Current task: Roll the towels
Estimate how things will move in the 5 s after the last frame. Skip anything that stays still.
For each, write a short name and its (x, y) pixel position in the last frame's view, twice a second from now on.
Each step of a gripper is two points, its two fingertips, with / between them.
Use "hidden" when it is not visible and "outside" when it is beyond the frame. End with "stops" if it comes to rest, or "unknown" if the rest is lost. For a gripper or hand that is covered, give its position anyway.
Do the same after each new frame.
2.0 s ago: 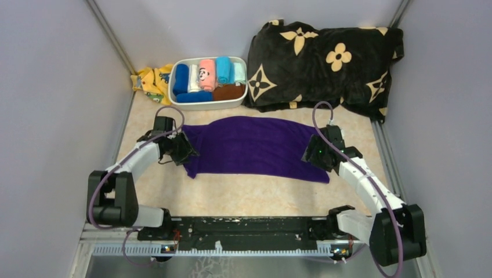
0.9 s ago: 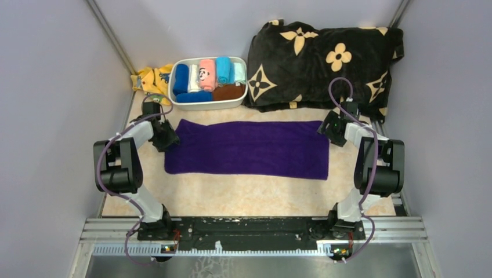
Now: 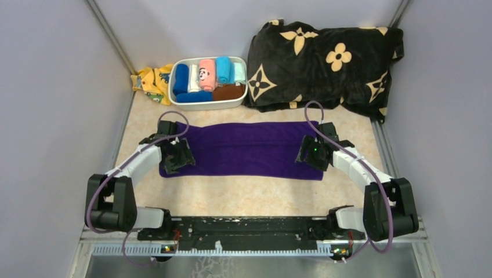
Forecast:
robot's left gripper: (180, 171)/(194, 164) (185, 175)/(198, 166) (182, 171)/(195, 161) (179, 134)/(188, 130) (171, 140)/(181, 134) (162, 130)/(169, 127) (163, 135)/(170, 134) (166, 134)/(171, 133) (169, 132)/(172, 131) stops
robot's right gripper: (296, 161)/(311, 167) (303, 168)/(317, 178) (313, 170)/(330, 181) (309, 130)/(326, 137) (306, 132)/(322, 138) (304, 129)/(319, 134) (304, 126)/(319, 130) (303, 128)/(317, 132) (309, 123)/(322, 121) (312, 127)/(317, 125) (315, 129)/(320, 128)

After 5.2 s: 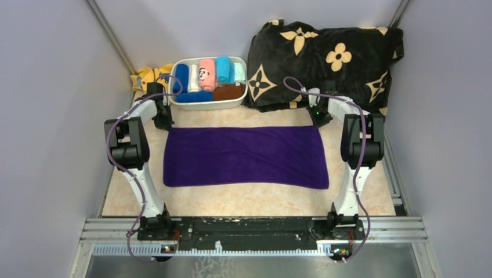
purple towel: (246, 156) (248, 154) (251, 150) (251, 146) (252, 147) (252, 151) (251, 158) (251, 161) (251, 161) (252, 156) (253, 147)
robot's left gripper: (171, 130)/(171, 130) (171, 129)/(171, 129) (172, 121)/(172, 121) (172, 117)/(172, 117) (169, 118)/(169, 118) (167, 126)/(167, 126) (166, 142)/(166, 142) (167, 156)/(167, 156) (171, 164)/(171, 164) (167, 128)/(167, 128) (169, 118)/(169, 118)
robot's right gripper: (315, 129)/(317, 128) (320, 125)/(321, 125) (326, 113)/(326, 113) (326, 110)/(326, 110) (332, 111)/(332, 111) (338, 124)/(339, 124) (341, 143)/(341, 143) (343, 155)/(343, 155) (340, 159)/(341, 159) (341, 131)/(341, 131) (337, 113)/(337, 113)

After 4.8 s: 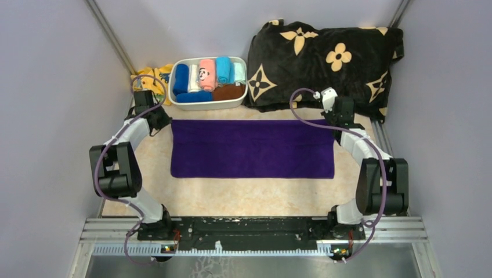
purple towel: (253, 149) (254, 144) (255, 149) (255, 154) (256, 158) (256, 159) (256, 159) (256, 159) (256, 159) (253, 156) (251, 154)
robot's left gripper: (169, 121)/(169, 121) (168, 116)/(168, 116) (167, 118)/(167, 118) (168, 132)/(168, 132) (170, 150)/(170, 150) (175, 161)/(175, 161) (165, 163)/(170, 159) (175, 147)/(183, 141) (188, 150)/(196, 145) (187, 142)/(193, 138) (183, 137)/(190, 132)
robot's right gripper: (338, 121)/(339, 121) (337, 110)/(337, 110) (338, 120)/(338, 120) (344, 130)/(345, 130) (346, 146)/(346, 146) (341, 163)/(342, 162) (342, 161)/(348, 154) (334, 139)/(354, 132) (322, 140)/(333, 143) (327, 135)/(334, 139) (324, 132)/(331, 135)

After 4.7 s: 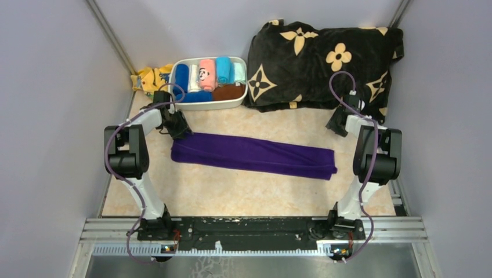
purple towel: (252, 154) (251, 154) (250, 153) (251, 147) stops
robot's left gripper: (185, 138)/(191, 134) (183, 137)/(190, 132) (183, 137)/(190, 132) (182, 137)/(191, 132) (176, 137)/(186, 132) (179, 149)/(190, 146) (176, 165)/(187, 162) (167, 163)/(177, 154) (173, 161)/(178, 157) (167, 160)/(167, 160) (159, 162)/(168, 156)
robot's right gripper: (329, 128)/(337, 132) (317, 135)/(325, 138) (317, 154)/(323, 155) (324, 134)/(329, 136) (320, 128)/(327, 130) (319, 142)/(326, 144) (320, 151)/(327, 153) (329, 147)/(337, 150) (322, 145)/(329, 149) (324, 147)/(331, 151) (317, 133)/(325, 137)

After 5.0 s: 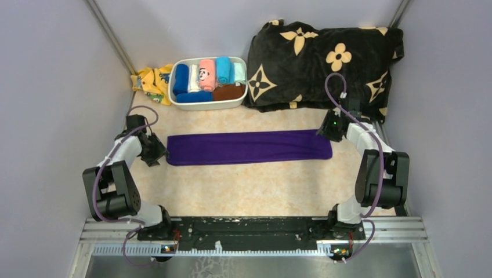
purple towel: (249, 147) (249, 146) (248, 143) (247, 143) (247, 143) (249, 143) (251, 143) (292, 142) (280, 142) (265, 143) (258, 143)
robot's left gripper: (160, 163)/(168, 156) (178, 142)/(186, 138) (175, 143)/(184, 139) (170, 135)/(182, 130) (165, 142)/(180, 138) (164, 141)/(179, 136) (168, 138)/(183, 133) (183, 145)/(197, 139) (196, 149)/(206, 143) (209, 147)/(216, 142) (215, 149)/(217, 147)
robot's right gripper: (317, 134)/(325, 137) (311, 133)/(318, 135) (314, 126)/(321, 129) (323, 129)/(331, 131) (319, 139)/(327, 140) (318, 139)/(325, 140) (328, 139)/(328, 139) (366, 130)/(366, 130) (295, 129)/(295, 129) (251, 130)/(251, 130) (232, 131)/(232, 131)

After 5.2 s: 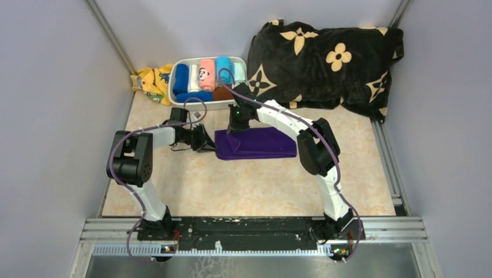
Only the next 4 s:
purple towel: (256, 144) (255, 144) (255, 144) (255, 144) (254, 144) (250, 145) (247, 146) stops
robot's left gripper: (216, 149)/(218, 148) (217, 150)/(218, 149) (214, 150)/(218, 147) (207, 141)/(216, 138) (226, 140)/(230, 140) (209, 154)/(213, 153) (215, 137)/(222, 135) (211, 144)/(217, 141) (211, 144)/(218, 141)
robot's right gripper: (228, 133)/(228, 133) (224, 138)/(225, 138) (219, 141)/(225, 141) (263, 136)/(270, 137) (273, 145)/(280, 147) (279, 143)/(287, 144) (272, 144)/(277, 146) (280, 160)/(285, 160) (255, 156)/(259, 152)

